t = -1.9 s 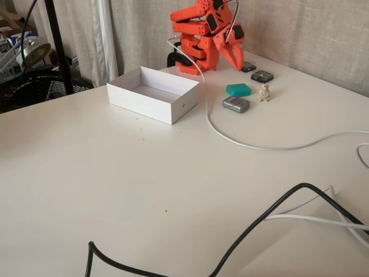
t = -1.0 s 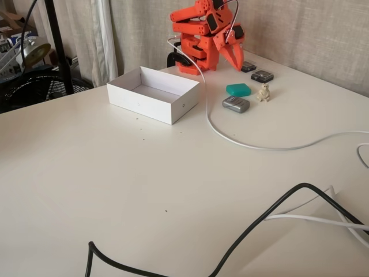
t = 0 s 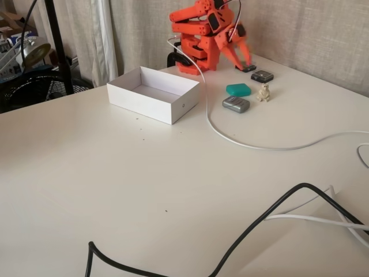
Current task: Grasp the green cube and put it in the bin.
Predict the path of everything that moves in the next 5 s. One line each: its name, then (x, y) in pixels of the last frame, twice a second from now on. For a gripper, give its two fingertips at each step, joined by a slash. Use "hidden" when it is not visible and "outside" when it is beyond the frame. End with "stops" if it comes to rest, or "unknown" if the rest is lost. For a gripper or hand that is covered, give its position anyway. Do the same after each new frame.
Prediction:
teal green block: (239, 89) (239, 89) (239, 89) (239, 89) (239, 89) (239, 91) (240, 91) (240, 92) (240, 92) (239, 91) (254, 71)
orange robot gripper: (242, 70)/(249, 65) (246, 48)/(263, 45) (243, 66)/(262, 69) (242, 71)/(258, 77) (236, 81)/(250, 87) (238, 84)/(253, 89) (236, 83)/(251, 89) (232, 87)/(247, 95) (232, 88)/(246, 97) (232, 87)/(244, 96) (246, 70)/(260, 71)

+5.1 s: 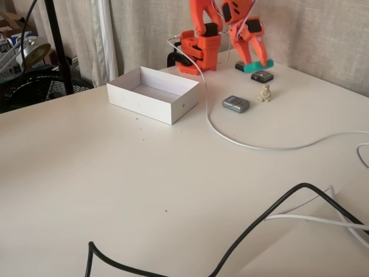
teal green block: (258, 66) (191, 64) (165, 91) (154, 102) stops
orange robot gripper: (249, 65)/(265, 65) (191, 61)/(191, 65) (176, 75)/(175, 80) (201, 59)/(205, 53) (245, 42)/(257, 19) (252, 59)/(263, 42) (247, 68)/(251, 62) (245, 72)/(247, 70) stops

